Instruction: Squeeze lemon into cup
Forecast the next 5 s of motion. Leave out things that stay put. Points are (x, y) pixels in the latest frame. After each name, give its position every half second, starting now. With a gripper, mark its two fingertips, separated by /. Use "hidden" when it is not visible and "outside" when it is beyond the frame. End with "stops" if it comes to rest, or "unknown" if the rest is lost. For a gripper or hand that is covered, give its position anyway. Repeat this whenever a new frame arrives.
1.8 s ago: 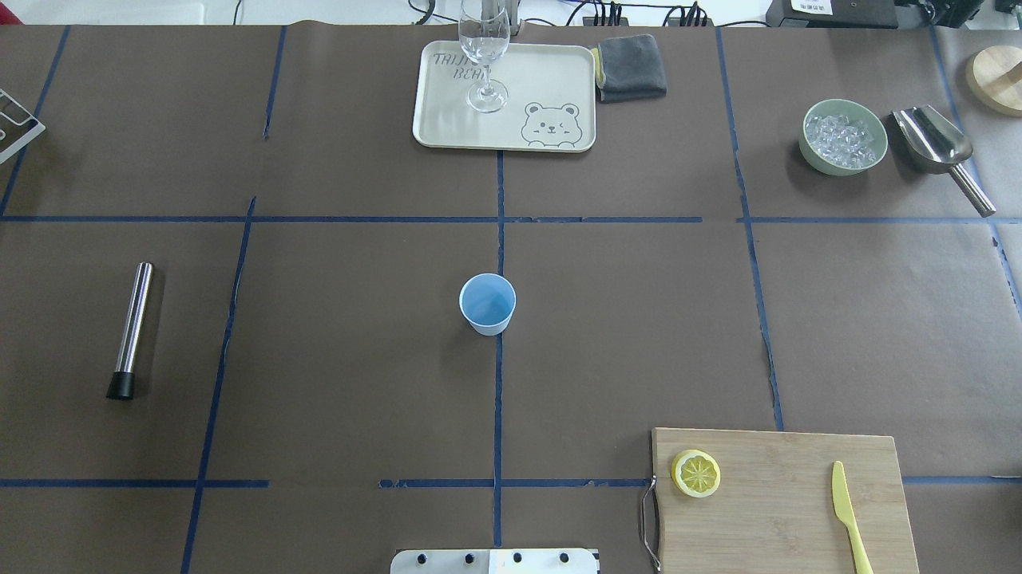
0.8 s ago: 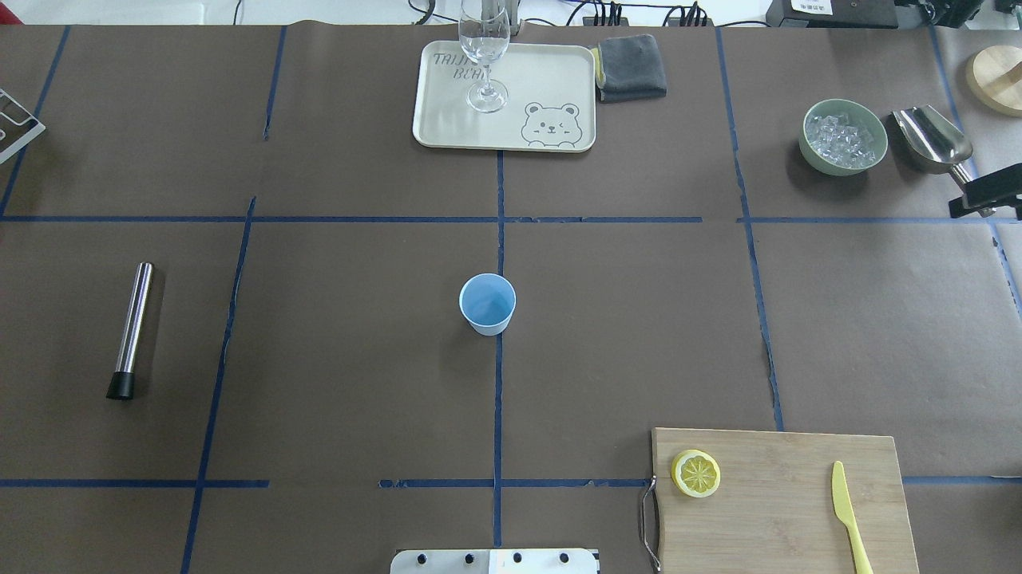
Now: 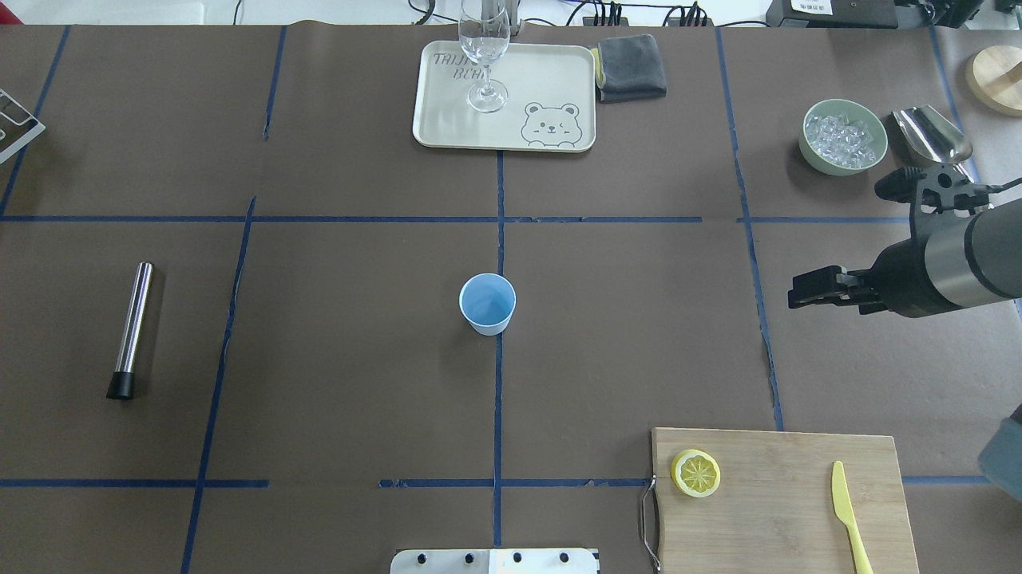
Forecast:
robot's right gripper: (791, 301)/(856, 306) (716, 369)/(784, 376) (649, 411)/(715, 419) (653, 433)/(718, 440) (666, 447)/(731, 453) (663, 460)/(727, 464) stops

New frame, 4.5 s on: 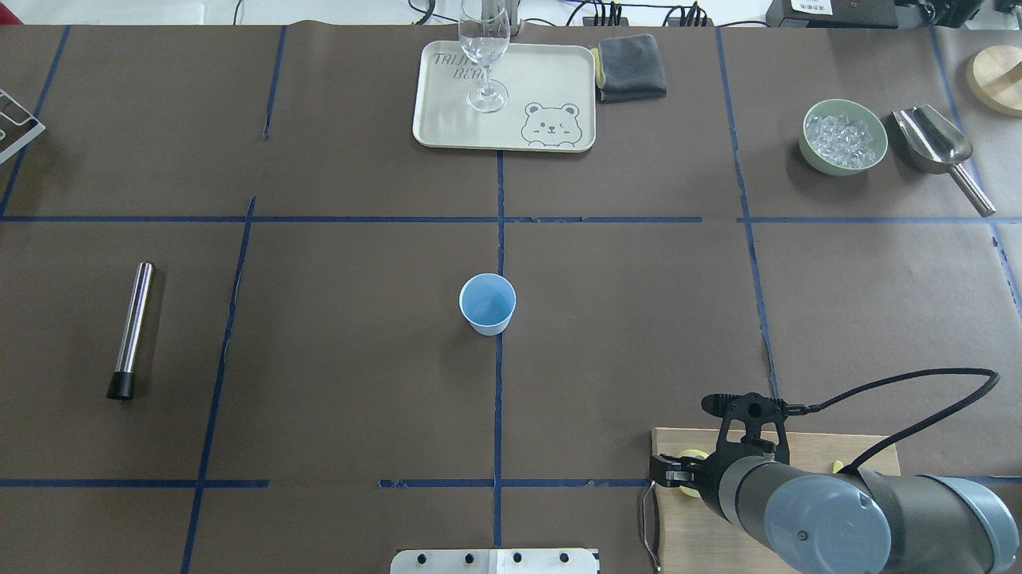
lemon slice: (696, 472) (696, 472) (696, 472) (695, 472) (692, 471) (691, 469) (696, 463) (677, 434) (569, 337) (490, 293) (477, 293)
robot's right gripper: (663, 461)/(719, 465) (668, 461)/(724, 465) (664, 461)/(720, 465) (664, 462)/(716, 466) (668, 462)/(710, 465) (669, 461)/(708, 464) (680, 455)/(722, 459) (651, 423)/(695, 430) (550, 324)/(594, 334) (471, 281)/(513, 291) (456, 283)/(498, 293)

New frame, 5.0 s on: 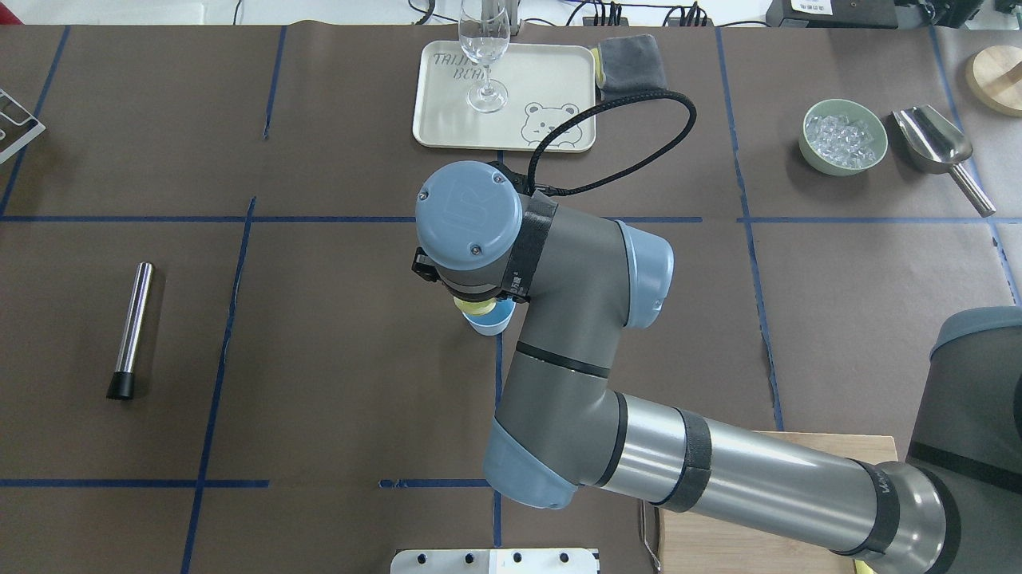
robot's left gripper: outside outside outside outside outside/(7, 198) outside/(43, 217) (43, 267)/(105, 271) (85, 295)/(143, 297) (102, 304)/(158, 306) (110, 310)/(166, 313) (115, 316)/(161, 318)
robot's right gripper: (457, 284)/(498, 293) (467, 290)/(508, 299) (457, 290)/(518, 302) (482, 268)/(548, 280) (598, 235)/(669, 236) (738, 199)/(804, 196) (905, 192)/(966, 185) (946, 199)/(1007, 193) stops

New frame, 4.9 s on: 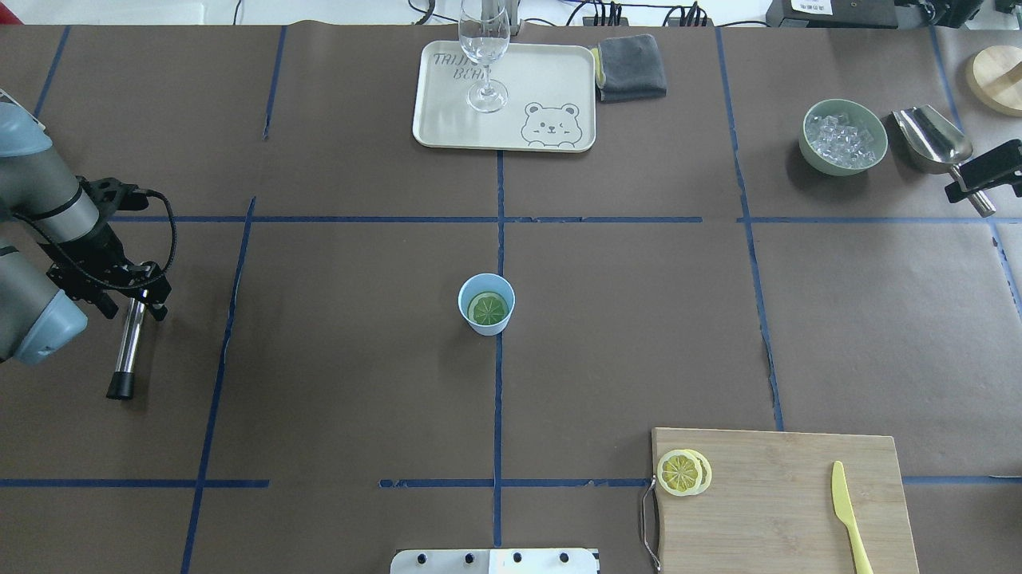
steel muddler with black tip: (131, 332) (132, 324) (133, 281) (169, 177) (247, 117) (340, 122) (392, 153) (426, 192) (460, 232) (467, 246) (472, 256)
robot's left gripper: (113, 314)/(163, 317) (131, 319)/(148, 320) (133, 272)/(151, 275) (163, 150)/(183, 157) (242, 97)/(263, 107) (338, 103)/(360, 108) (406, 144)/(429, 149) (436, 195)/(458, 200) (451, 221)/(472, 226) (463, 238)/(484, 243) (467, 245)/(487, 251)

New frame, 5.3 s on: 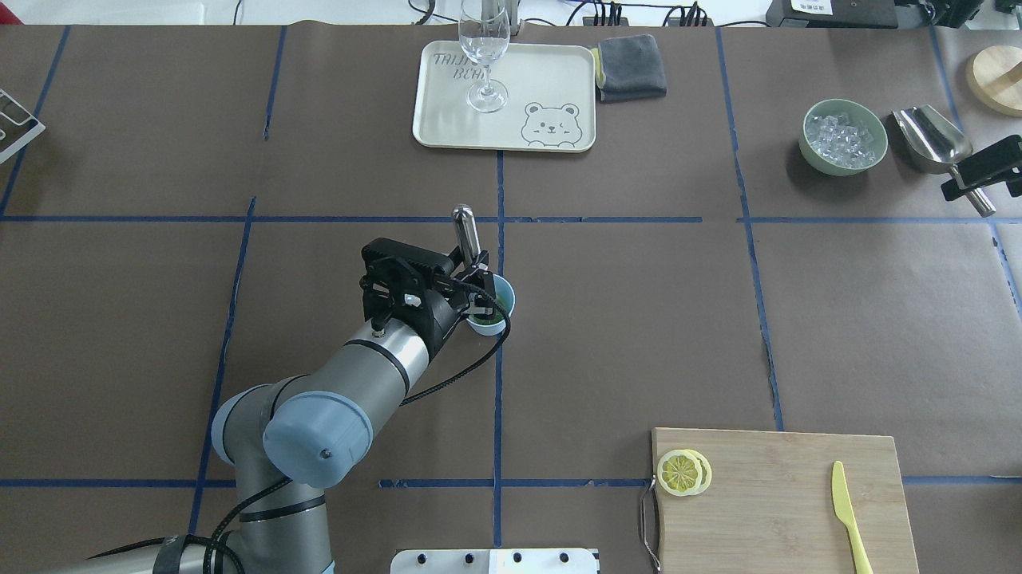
steel muddler with black tip: (474, 263) (476, 264) (475, 232) (436, 217) (358, 219) (274, 269) (197, 299) (165, 305) (171, 307) (178, 310) (185, 312)
robot's left gripper: (466, 250)/(485, 256) (468, 260)/(487, 265) (474, 238)/(493, 244) (449, 174)/(470, 181) (359, 192)/(378, 200) (269, 254)/(289, 260) (191, 285)/(213, 286) (159, 290)/(181, 291) (146, 298)/(167, 300) (164, 301)/(184, 303) (176, 298)/(196, 298)
robot's right gripper: (947, 194)/(1007, 190) (947, 194)/(1007, 190) (947, 194)/(1007, 190) (949, 193)/(1009, 189) (951, 192)/(1011, 189) (959, 189)/(1020, 185) (970, 187)/outside stops

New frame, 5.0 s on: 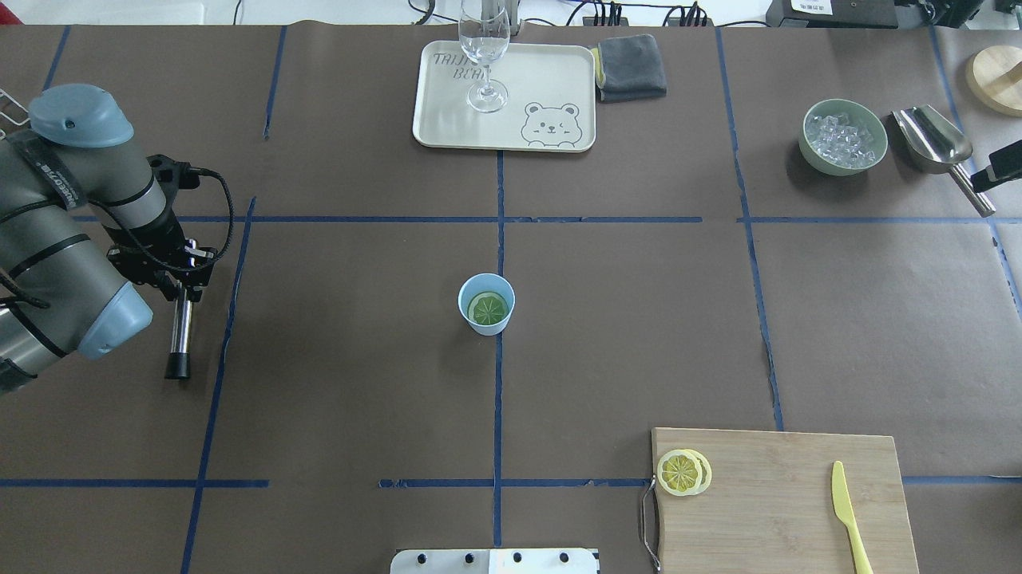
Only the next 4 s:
robot's left gripper: (176, 298)/(196, 298) (155, 288)/(217, 291) (128, 207)/(193, 210) (10, 122)/(78, 135) outside outside outside outside outside
robot's right gripper: (976, 186)/outside (975, 186)/outside (981, 192)/outside outside outside outside outside stops

